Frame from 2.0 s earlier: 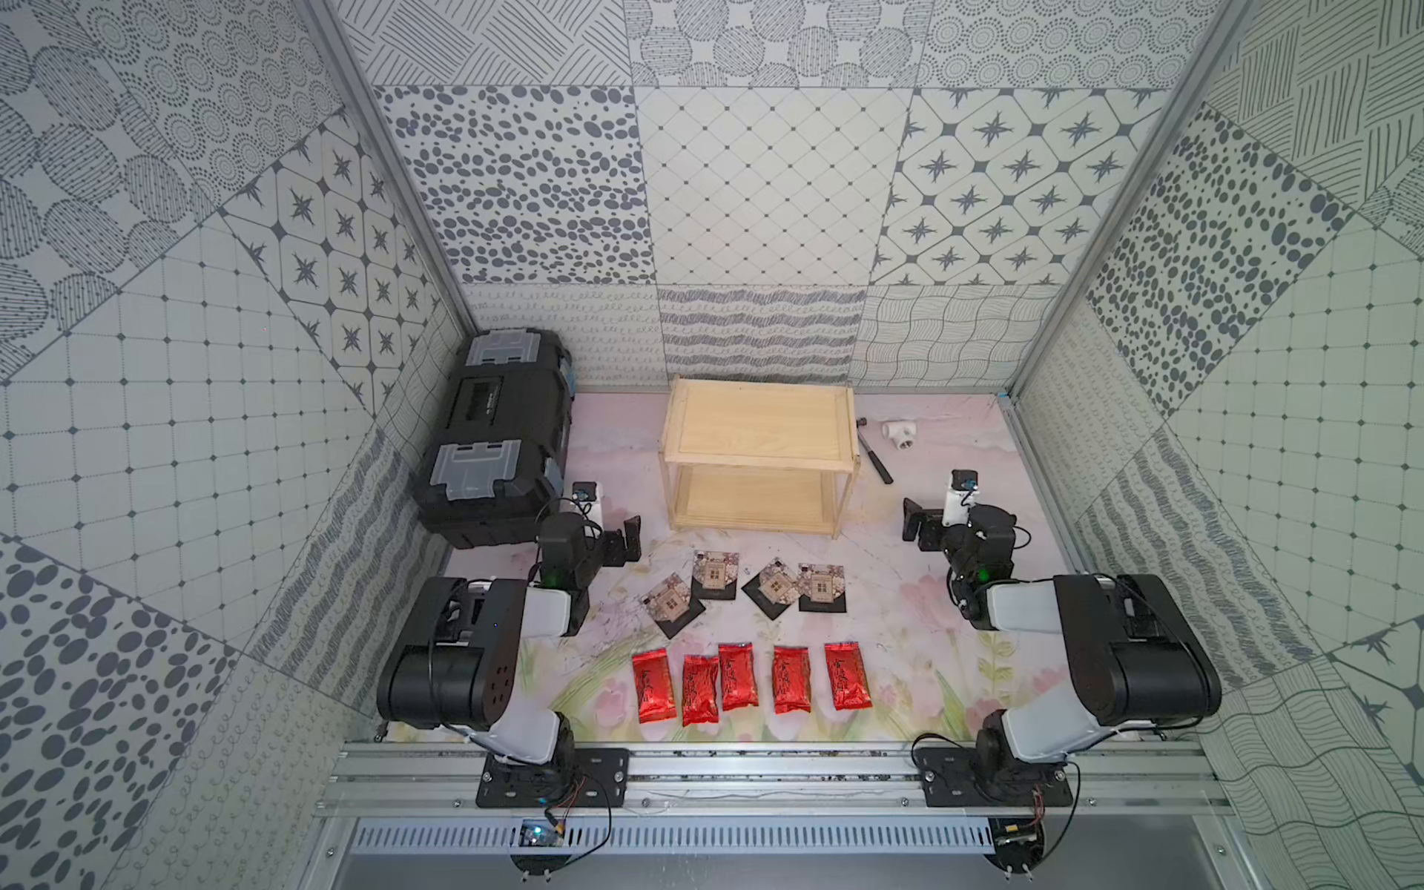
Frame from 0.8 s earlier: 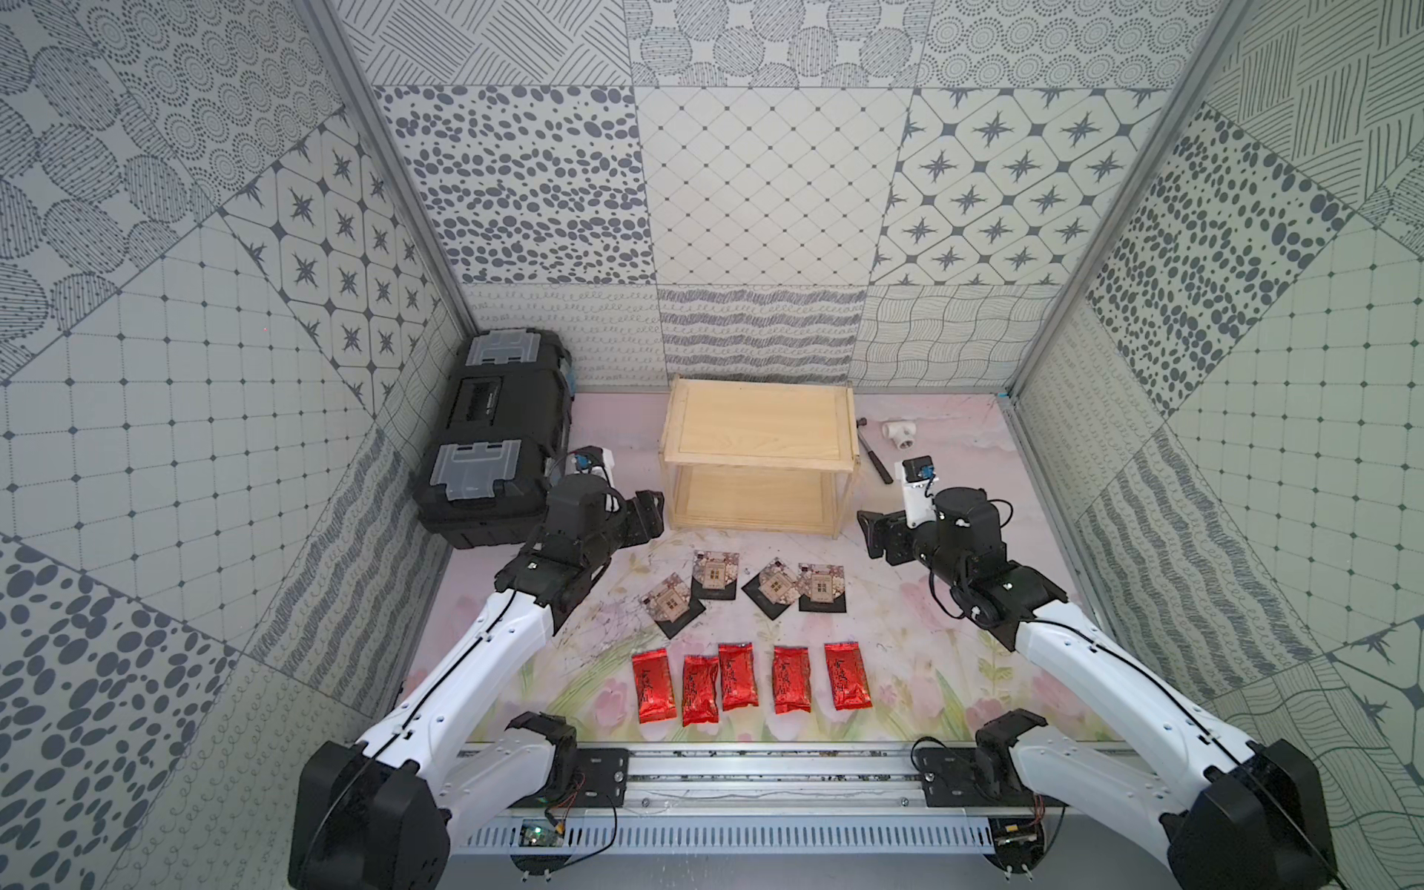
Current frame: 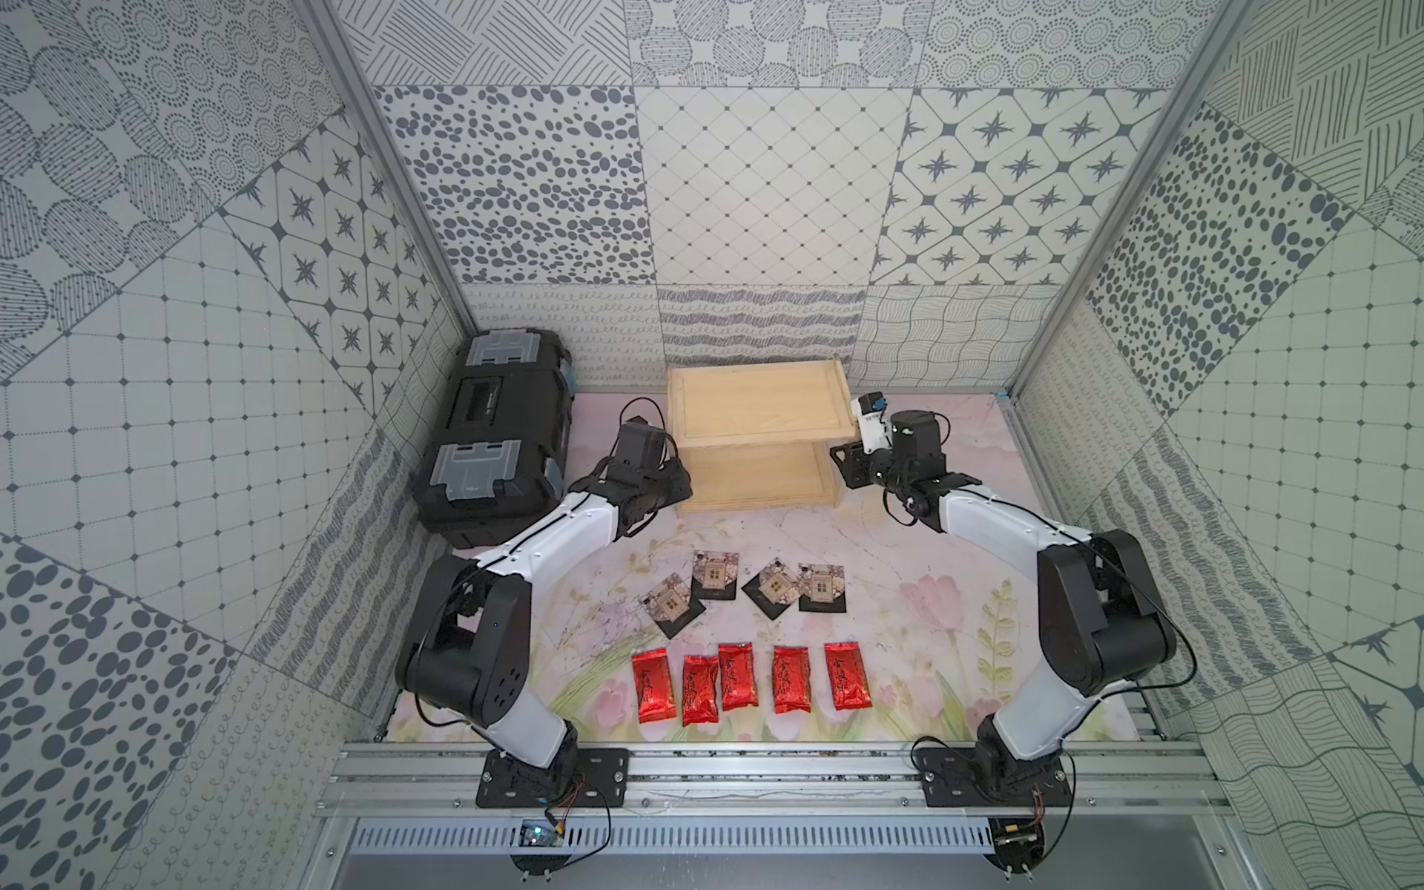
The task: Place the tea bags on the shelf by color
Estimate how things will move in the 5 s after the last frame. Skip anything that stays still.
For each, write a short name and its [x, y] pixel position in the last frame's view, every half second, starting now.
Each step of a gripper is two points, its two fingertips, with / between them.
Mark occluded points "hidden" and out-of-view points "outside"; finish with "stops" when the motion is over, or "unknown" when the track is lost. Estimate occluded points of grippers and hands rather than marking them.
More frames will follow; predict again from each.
wooden shelf: [759, 434] [751, 412] stops
black and tan tea bag: [714, 574] [714, 574] [714, 574] [714, 574] [714, 574] [714, 574] [714, 574] [714, 574] [713, 573] [725, 518] [726, 461]
left gripper: [690, 494]/[688, 469] [688, 463]/[683, 440] [684, 460]/[677, 433] [692, 516]/[688, 492] [710, 578]/[708, 556] [721, 581]/[719, 563] [717, 581]/[715, 563] [714, 582]/[712, 565] [714, 578]/[712, 560] [696, 540]/[696, 518] [680, 516]/[682, 493]
right gripper: [846, 483]/[830, 449] [832, 460]/[817, 428] [825, 462]/[811, 436] [814, 525]/[797, 494] [750, 594]/[734, 576] [750, 587]/[736, 572] [747, 586]/[734, 570] [741, 581]/[728, 568] [732, 571]/[724, 565] [743, 515]/[739, 510] [744, 459]/[739, 453]

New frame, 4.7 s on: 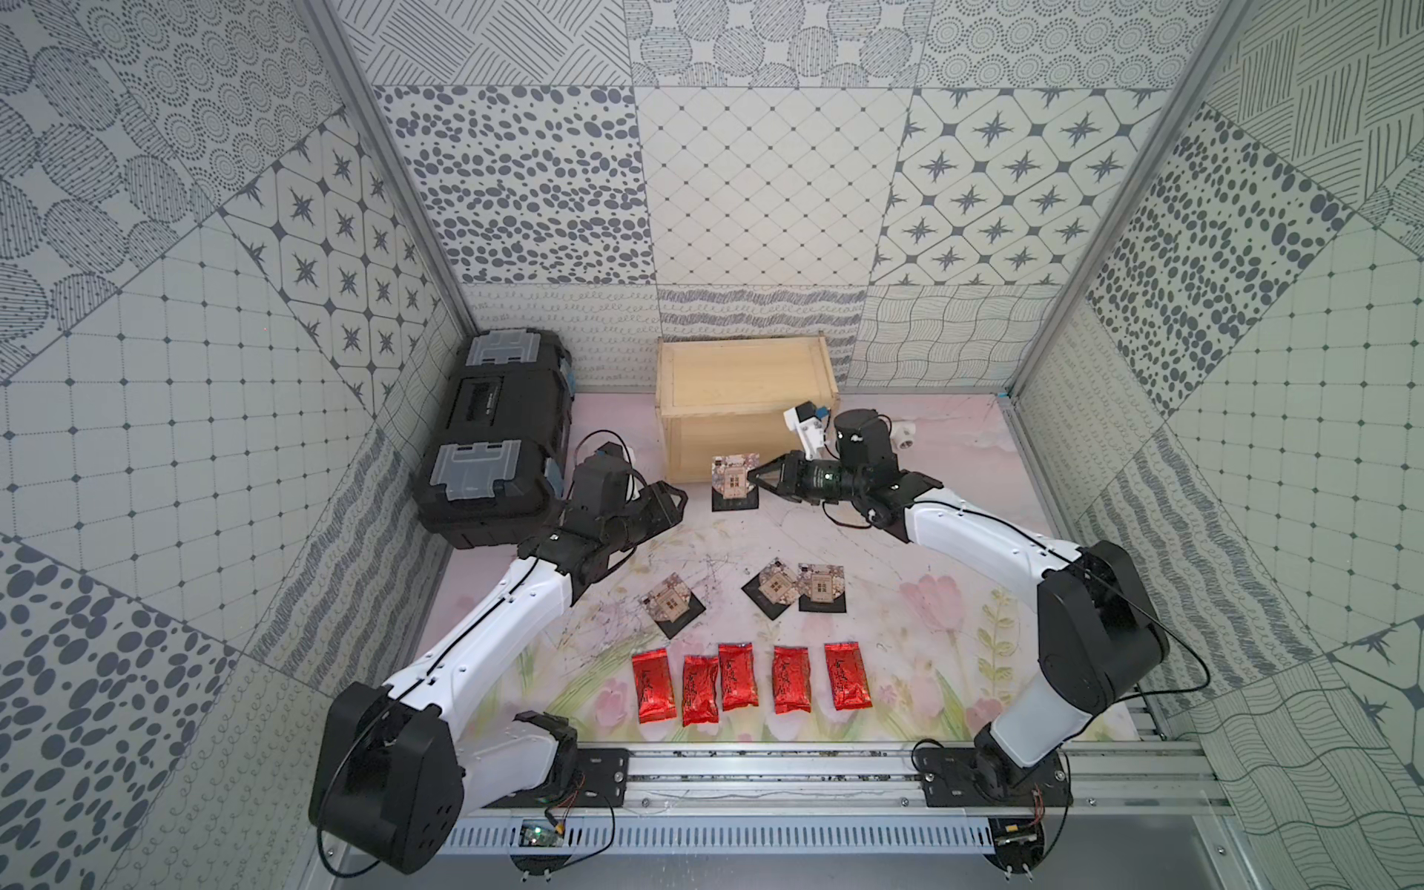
black and tan tea bag: [734, 483] [720, 447] [706, 410] [692, 374] [688, 378] stops
left gripper: [683, 516]/[685, 492] [679, 516]/[680, 493] [674, 516]/[675, 495] [670, 516]/[670, 496] [670, 516]/[670, 496] [669, 517]/[669, 497] [668, 522]/[668, 501] [665, 530]/[666, 509] [660, 557]/[663, 536] [659, 588]/[660, 568] [660, 607]/[660, 587]
right gripper: [752, 481]/[748, 474] [738, 445]/[734, 438] [724, 409]/[719, 403] [710, 374]/[705, 367] [706, 376]/[702, 370] [703, 380]/[697, 372] [700, 388]/[690, 373] [701, 389]/[688, 369] [714, 412]/[696, 387] [712, 506]/[694, 484] [701, 602]/[686, 587]

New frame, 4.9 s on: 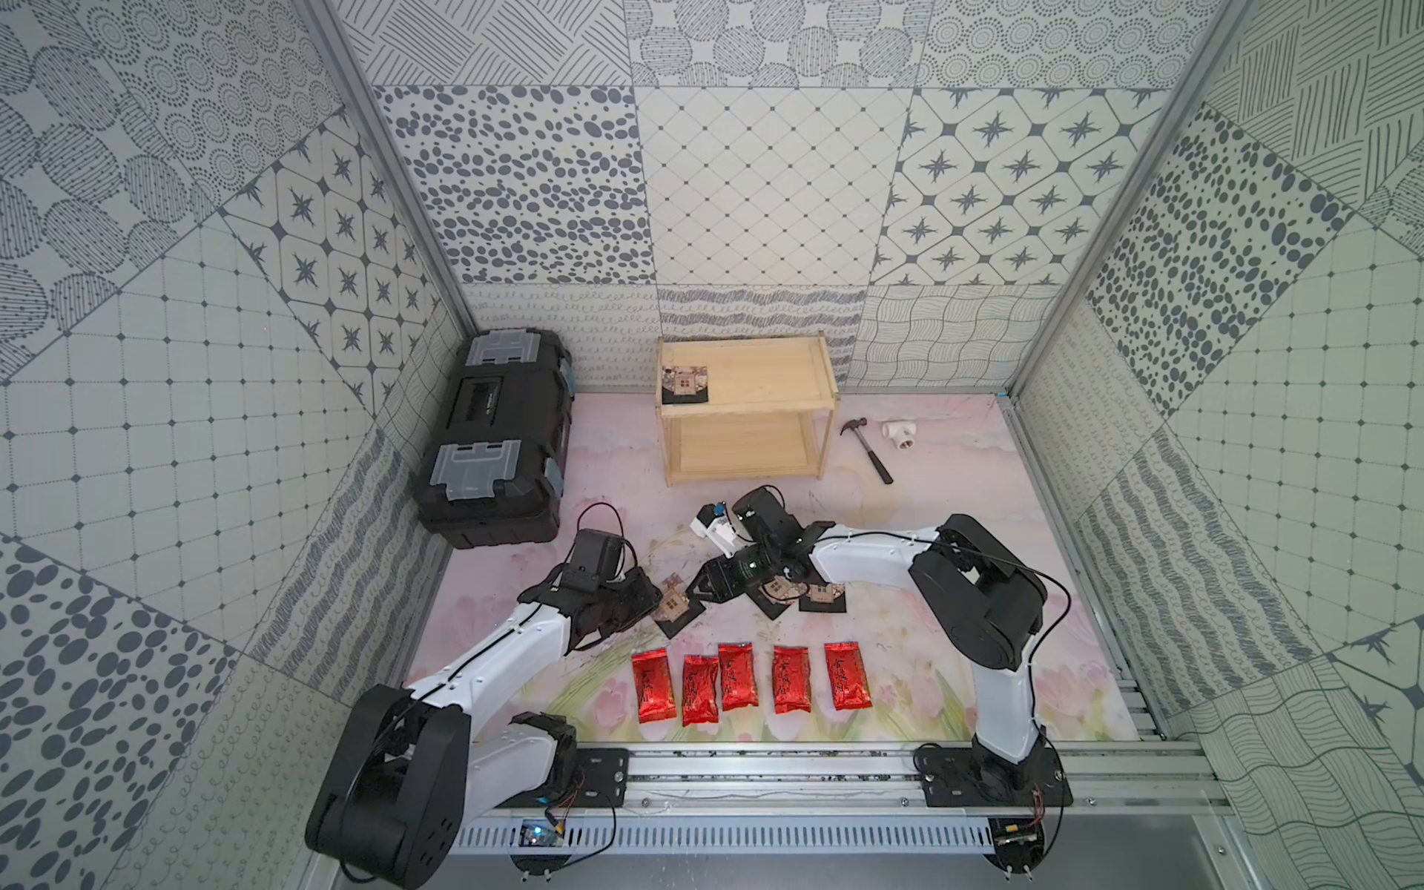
black and tan tea bag: [672, 605] [677, 602] [677, 601] [691, 569] [715, 504] [729, 405] [726, 368] [717, 372] [716, 377] stops
left gripper: [659, 607]/[659, 587] [663, 604]/[663, 586] [665, 604]/[665, 586] [663, 582]/[666, 561] [662, 545]/[668, 521] [674, 546]/[679, 525] [683, 551]/[688, 531] stops
right gripper: [701, 603]/[685, 587] [701, 598]/[687, 586] [697, 596]/[689, 588] [709, 566]/[704, 560] [733, 504]/[729, 497] [744, 408]/[739, 401] [738, 373]/[734, 366] [731, 375]/[726, 368] [731, 378]/[725, 371] stops

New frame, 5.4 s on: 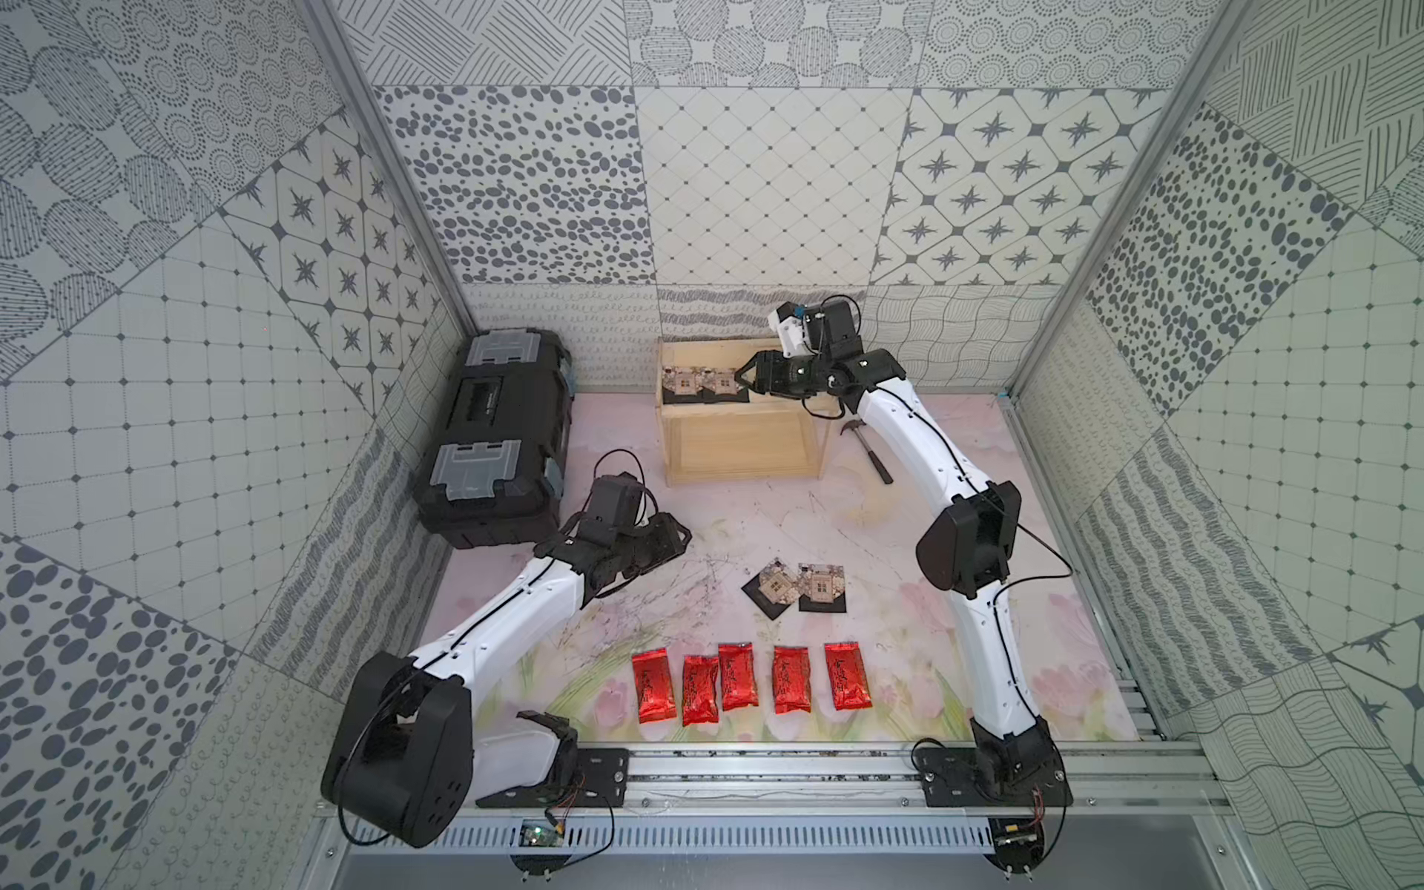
black and tan tea bag: [772, 587] [772, 587] [772, 587] [770, 587] [764, 585] [763, 585] [761, 583] [759, 581] [761, 562] [748, 555] [743, 551]
left gripper: [685, 552]/[692, 532] [719, 574]/[730, 556] [742, 584]/[753, 569] [745, 587]/[754, 574] [743, 585]/[754, 572] [749, 585]/[761, 572] [750, 589]/[761, 576] [750, 590]/[759, 576] [733, 561]/[744, 541] [724, 553]/[740, 534] [723, 549]/[736, 534]
right gripper: [748, 389]/[734, 372] [797, 523]/[774, 496] [792, 615]/[776, 594] [790, 612]/[774, 592] [788, 599]/[774, 584] [790, 590]/[776, 577] [788, 590]/[774, 576] [777, 585]/[770, 576] [777, 562]/[770, 555] [763, 554]/[757, 547] [759, 550]/[749, 540]

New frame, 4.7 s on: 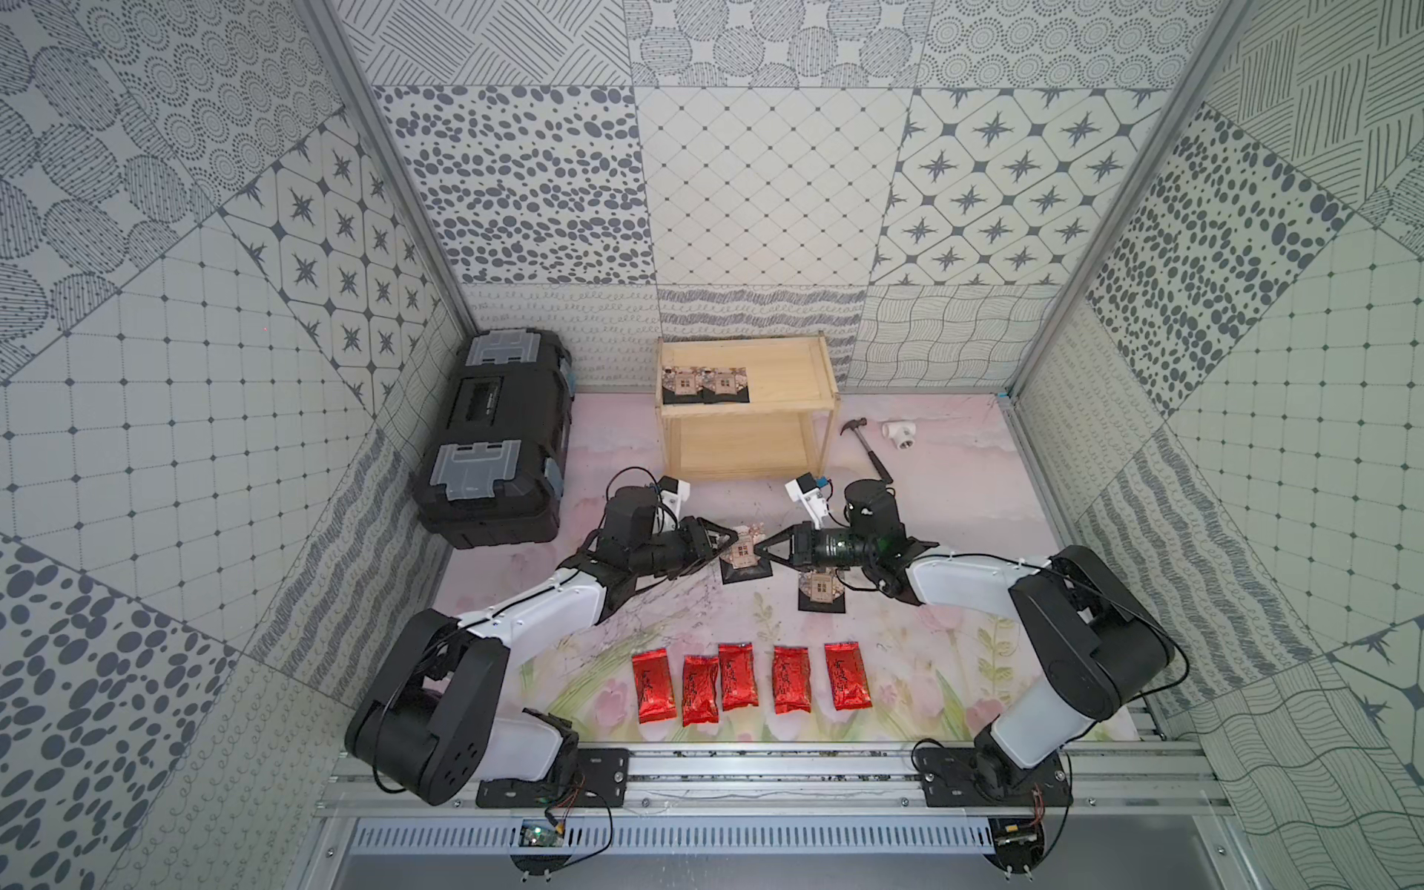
black and tan tea bag: [743, 554] [743, 549] [738, 535] [731, 514] [726, 499] [725, 497] [740, 486] [765, 418] [767, 376] stops
left gripper: [723, 552]/[739, 534] [723, 547]/[733, 534] [720, 530]/[726, 521] [715, 507]/[717, 500] [710, 491]/[712, 484] [710, 489]/[712, 483] [705, 493]/[715, 473] [702, 497]/[715, 471] [701, 503]/[714, 478] stops
right gripper: [759, 552]/[752, 545] [759, 548]/[747, 536] [767, 545]/[752, 525] [769, 539]/[753, 511] [751, 534]/[750, 507] [743, 518]/[739, 500] [756, 506]/[753, 495] [779, 441]/[780, 432] [774, 400]/[778, 391] [760, 399]/[766, 387] [759, 400]/[766, 383]

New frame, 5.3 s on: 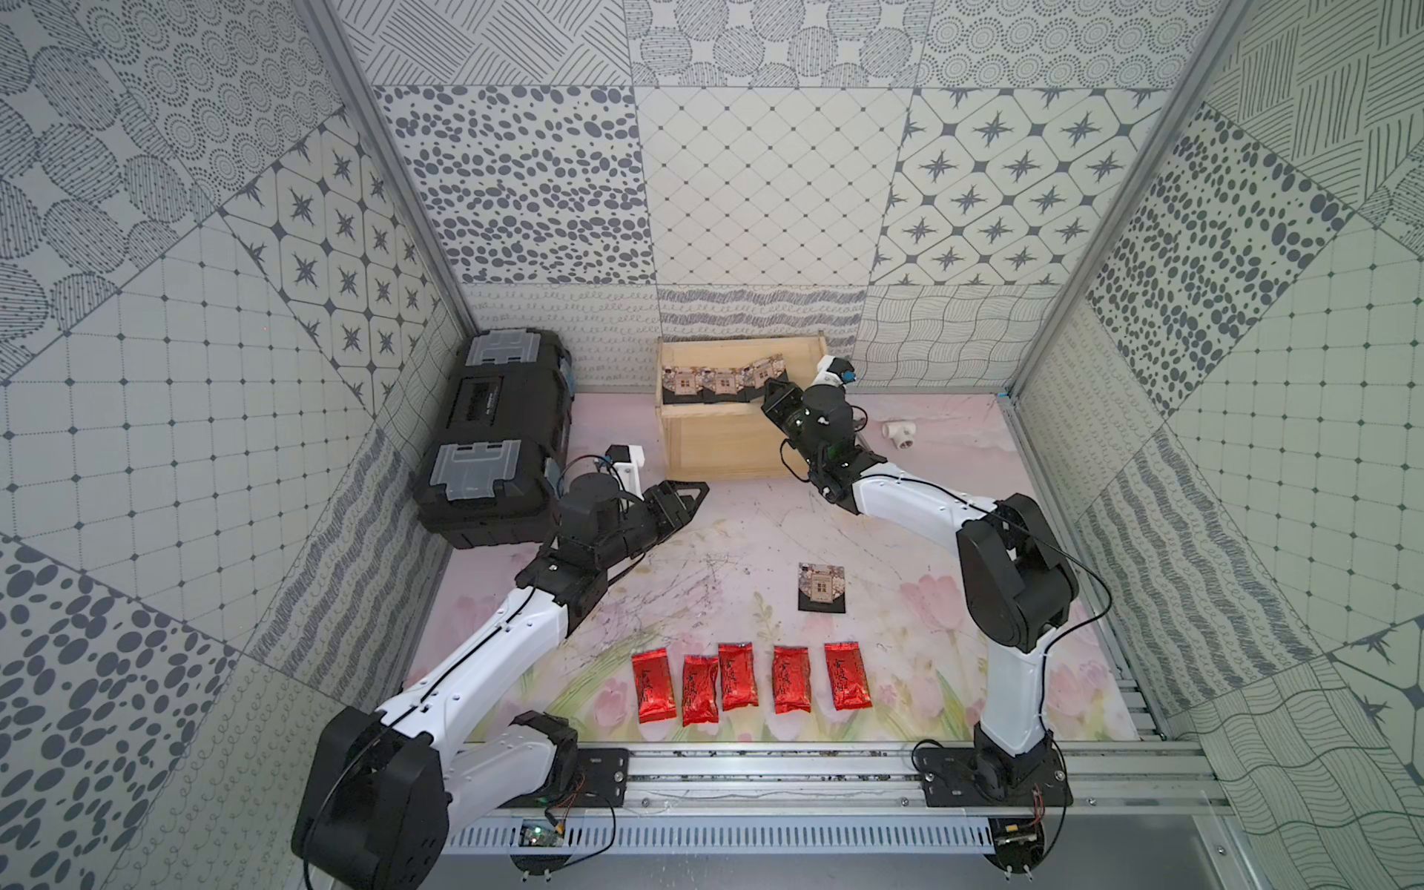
left gripper: [696, 510]/[710, 483] [694, 510]/[708, 483] [694, 509]/[708, 483] [695, 508]/[709, 483] [703, 509]/[718, 485] [728, 536]/[746, 512] [765, 572]/[783, 555] [811, 584]/[824, 571] [815, 589]/[827, 577] stops
right gripper: [761, 400]/[768, 380] [752, 396]/[761, 371] [754, 394]/[763, 369] [754, 399]/[762, 373] [754, 436]/[755, 403] [790, 542]/[783, 507] [827, 593]/[823, 560] [850, 593]/[842, 567] [847, 598]/[838, 574] [842, 596]/[832, 577] [837, 592]/[828, 578]

